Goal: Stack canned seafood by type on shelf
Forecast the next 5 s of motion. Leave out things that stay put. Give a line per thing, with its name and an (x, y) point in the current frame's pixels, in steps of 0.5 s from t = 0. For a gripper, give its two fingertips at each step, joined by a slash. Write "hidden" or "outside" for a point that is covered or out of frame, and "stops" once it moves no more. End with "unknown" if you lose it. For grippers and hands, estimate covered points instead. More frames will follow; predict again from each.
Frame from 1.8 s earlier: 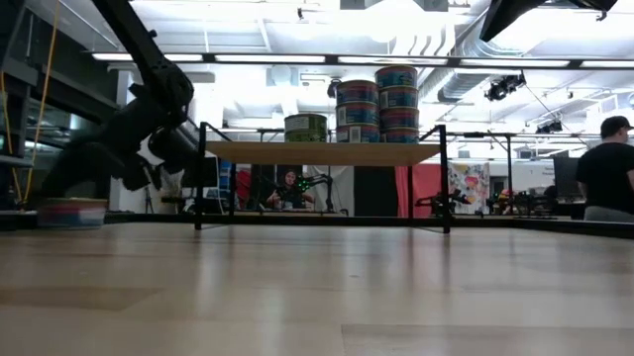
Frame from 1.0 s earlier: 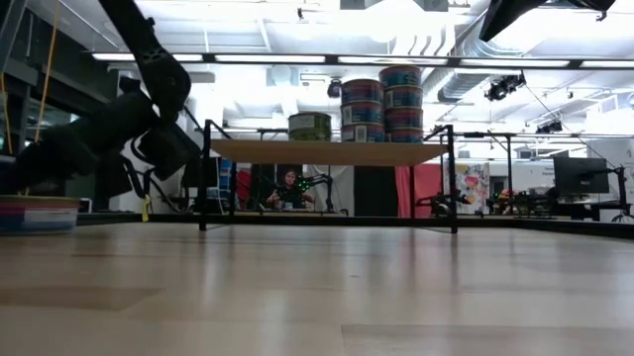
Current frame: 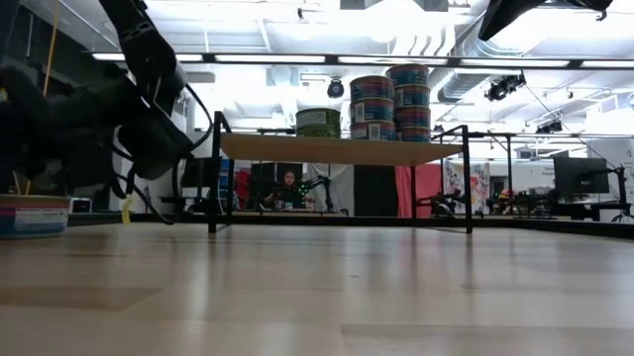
blue and pink seafood can: (24, 217) (24, 217) (24, 217) (24, 217) (24, 217) (24, 217) (108, 220) (246, 225) (318, 227) stops
robot's left gripper: outside (1, 176)/(1, 176) (41, 168)/(41, 168) (48, 161)/(48, 161) (63, 163)/(63, 163) (41, 186)/(41, 186) (90, 203)/(90, 203) (252, 202)/(252, 202) (296, 114)/(296, 114) (275, 158)/(275, 158) (273, 186)/(273, 186)
robot's right gripper: (481, 39)/(481, 39) (481, 39)/(482, 39) (482, 40)/(482, 40) (483, 40)/(483, 40) (492, 45)/(492, 45) (496, 46)/(497, 46) (496, 26)/(496, 26) outside (502, 1)/(502, 1) (436, 201)/(436, 201) (383, 235)/(383, 235)

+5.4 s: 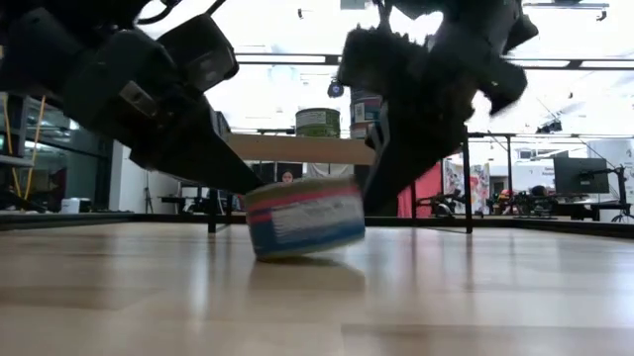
blue and pink seafood can: (305, 218) (240, 199) (227, 196) (228, 196) (252, 196) (282, 196) (284, 196) (281, 196) (297, 163) (358, 55) (396, 25)
robot's left gripper: (264, 202)/(264, 202) (193, 253)/(193, 253) (84, 217)/(84, 217) (166, 180)/(166, 180) (215, 151)/(215, 151) (247, 80)/(247, 80) (150, 43)/(150, 43) (137, 67)/(137, 67) (163, 82)/(163, 82) (200, 112)/(200, 112) (207, 107)/(207, 107)
robot's right gripper: (361, 215)/(361, 215) (310, 115)/(310, 115) (365, 49)/(365, 49) (373, 65)/(373, 65) (382, 81)/(382, 81) (367, 74)/(370, 78) (273, 33)/(296, 93) (279, 163)/(306, 191) (277, 122)/(298, 147) (362, 35)/(375, 50) (415, 19)/(424, 42)

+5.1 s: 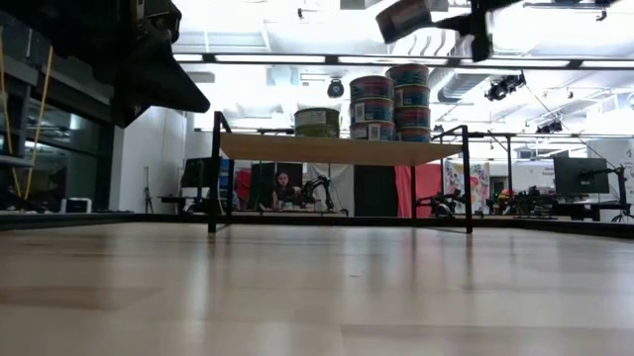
blue and pink seafood can: (403, 19) (381, 30) (369, 55) (369, 58) stops
robot's left gripper: (207, 108)/(207, 108) (212, 107)/(212, 107) (203, 107)/(203, 107) (199, 110)/(199, 110) stops
robot's right gripper: (411, 1)/(415, 25) (389, 12)/(393, 31) (373, 39)/(381, 58) (364, 42)/(375, 67) (356, 43)/(368, 69) (362, 50)/(373, 75) (361, 51)/(372, 76) (366, 51)/(373, 75) (372, 44)/(381, 66) (360, 58)/(368, 79) (363, 58)/(369, 77)

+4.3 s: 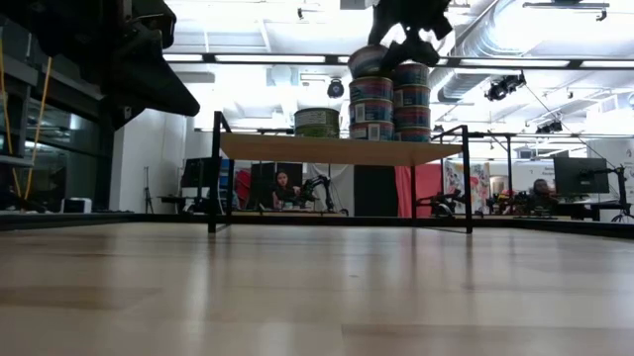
robot's left gripper: (197, 111)/(197, 111) (195, 111)/(195, 111) (194, 111)/(194, 111) (194, 111)/(194, 111) (193, 112)/(193, 112) (181, 36)/(181, 36) outside outside (169, 33)/(169, 33) (172, 55)/(172, 55) (172, 59)/(172, 59)
robot's right gripper: (369, 50)/(379, 71) (361, 59)/(367, 79) (374, 57)/(385, 75) (365, 62)/(374, 79) (361, 57)/(371, 74) (383, 28)/(412, 52) (425, 4)/(448, 34) (418, 3)/(444, 33) (531, 13)/(533, 15) (484, 103)/(484, 103) (487, 109)/(487, 109)

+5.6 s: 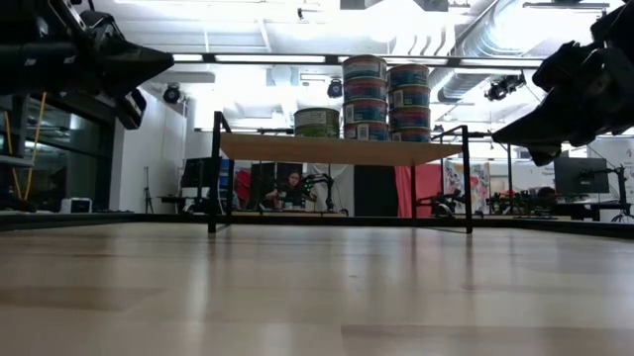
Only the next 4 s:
robot's left gripper: (172, 60)/(172, 60) (155, 34)/(155, 34) (153, 36)/(153, 36) (157, 83)/(157, 83) (158, 95)/(158, 95) stops
robot's right gripper: (492, 140)/(492, 141) (496, 83)/(496, 83) (495, 90)/(495, 90) stops

